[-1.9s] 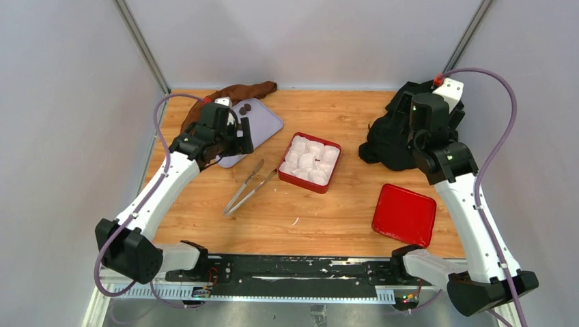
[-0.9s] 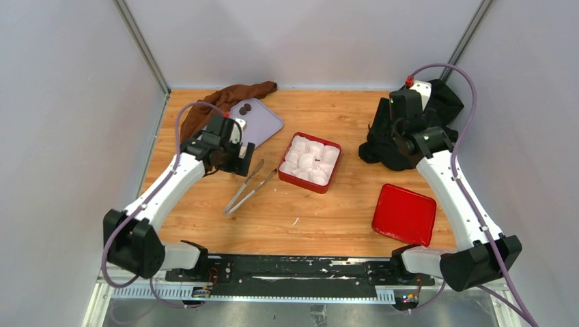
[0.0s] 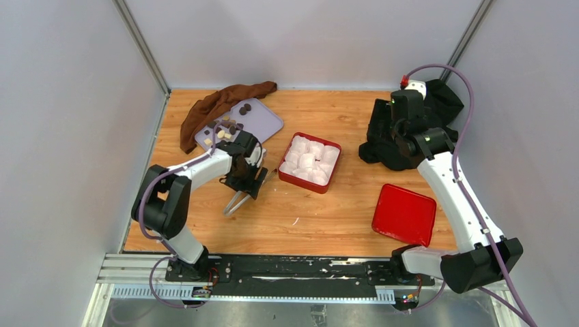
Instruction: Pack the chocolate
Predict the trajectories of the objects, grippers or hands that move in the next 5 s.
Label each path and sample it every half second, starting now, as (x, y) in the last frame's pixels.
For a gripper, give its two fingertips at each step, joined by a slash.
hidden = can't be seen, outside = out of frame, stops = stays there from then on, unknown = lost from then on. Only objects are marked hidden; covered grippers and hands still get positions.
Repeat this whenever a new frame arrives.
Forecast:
metal tongs: (249, 188) (246, 187) (248, 187) (250, 188) (251, 188) (252, 188) (250, 188) (242, 184) (239, 170) (237, 162) (236, 160)
robot's left gripper: (240, 191)/(256, 197) (242, 190)/(250, 192) (234, 190)/(258, 191) (236, 190)/(256, 193) (245, 189)/(256, 191) (242, 189)/(262, 191) (243, 190)/(258, 191) (243, 177)/(247, 178) (234, 161)/(242, 161) (231, 163)/(244, 163) (230, 166)/(241, 166)

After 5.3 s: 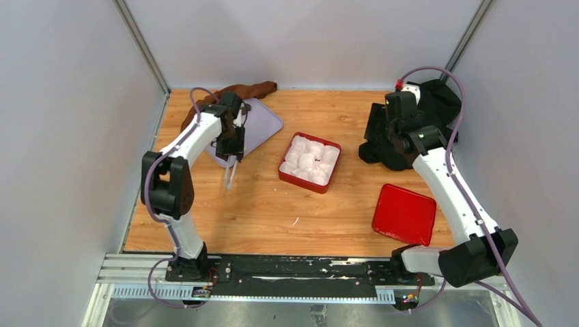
metal tongs: (234, 158) (236, 162) (236, 166) (235, 169) (235, 169) (235, 163) (259, 159) (285, 161) stops
robot's left gripper: (229, 161)/(240, 161) (229, 168)/(241, 168) (231, 169)/(242, 169) (230, 173)/(241, 173) (232, 173)/(240, 174) (230, 163)/(238, 163) (260, 154)/(268, 155) (285, 162)/(292, 165) stops
robot's right gripper: (372, 131)/(400, 136) (367, 133)/(394, 138) (366, 132)/(393, 137) (366, 132)/(394, 137) (367, 133)/(394, 138) (368, 133)/(395, 139) (368, 134)/(395, 140) (370, 135)/(398, 141) (374, 139)/(402, 145) stops

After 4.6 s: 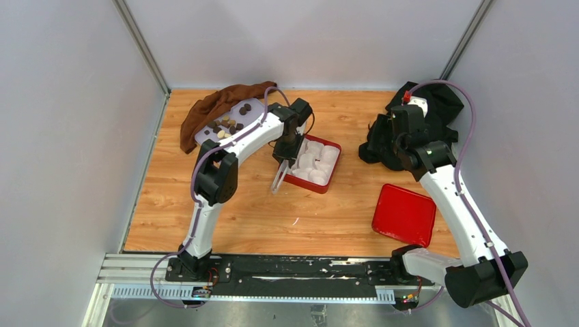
metal tongs: (287, 163) (288, 163) (288, 163) (287, 161) (267, 171) (261, 180) (262, 182) (262, 182) (261, 182) (257, 182) (255, 167)
robot's left gripper: (283, 164)/(290, 166) (284, 162)/(291, 164) (284, 162)/(293, 164) (285, 160)/(293, 162) (258, 164)/(265, 166) (253, 181)/(265, 183) (247, 175)/(270, 179) (245, 180)/(268, 184) (247, 182)/(267, 185) (251, 180)/(263, 182) (254, 168)/(258, 169)

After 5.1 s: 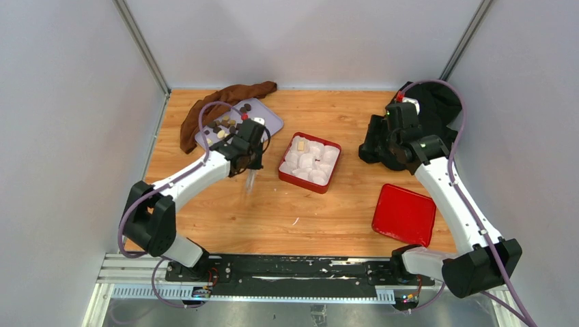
metal tongs: (254, 165) (247, 159) (239, 153) (238, 153) (236, 151) (252, 153) (273, 164) (280, 168) (280, 169) (282, 167) (276, 158)
robot's left gripper: (254, 162)/(257, 162) (233, 154)/(240, 154) (231, 155)/(242, 156) (230, 155)/(242, 156) (230, 155)/(239, 156) (240, 150)/(248, 150) (273, 164)/(281, 167) (276, 168)/(284, 171) (276, 168)/(283, 171) (276, 167)/(286, 171) (276, 159)/(284, 162)

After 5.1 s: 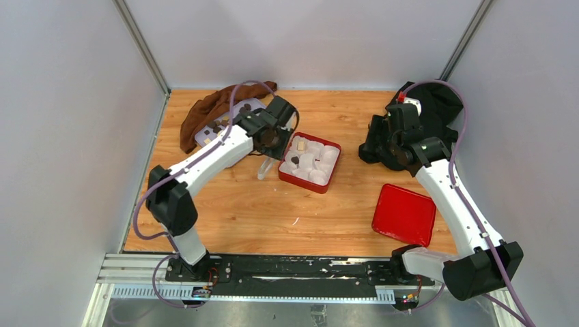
metal tongs: (275, 156) (231, 167) (223, 168) (225, 165) (225, 163) (240, 163) (265, 170) (268, 175) (272, 179) stops
robot's left gripper: (271, 154)/(279, 156) (222, 168)/(228, 168) (218, 174)/(229, 172) (221, 170)/(231, 168) (223, 168)/(231, 167) (231, 162)/(240, 161) (267, 173)/(274, 177) (270, 182)/(278, 185) stops

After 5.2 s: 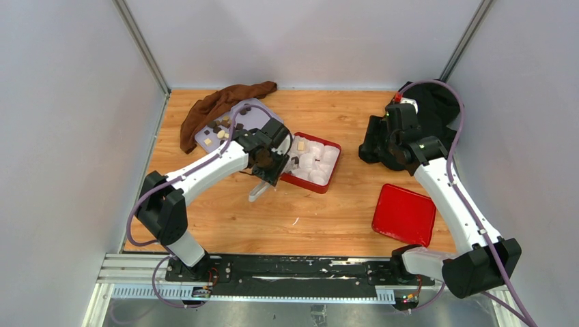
metal tongs: (272, 180) (258, 173) (242, 169) (229, 164) (229, 156) (228, 152) (228, 151) (249, 151) (288, 156) (301, 157) (301, 159)
robot's left gripper: (268, 180)/(275, 184) (249, 157)/(256, 158) (222, 168)/(228, 167) (227, 168)/(236, 166) (228, 159)/(237, 156) (227, 157)/(235, 155) (224, 155)/(231, 153) (263, 143)/(270, 145) (294, 159)/(300, 162) (299, 160)/(305, 162) (298, 161)/(305, 163)

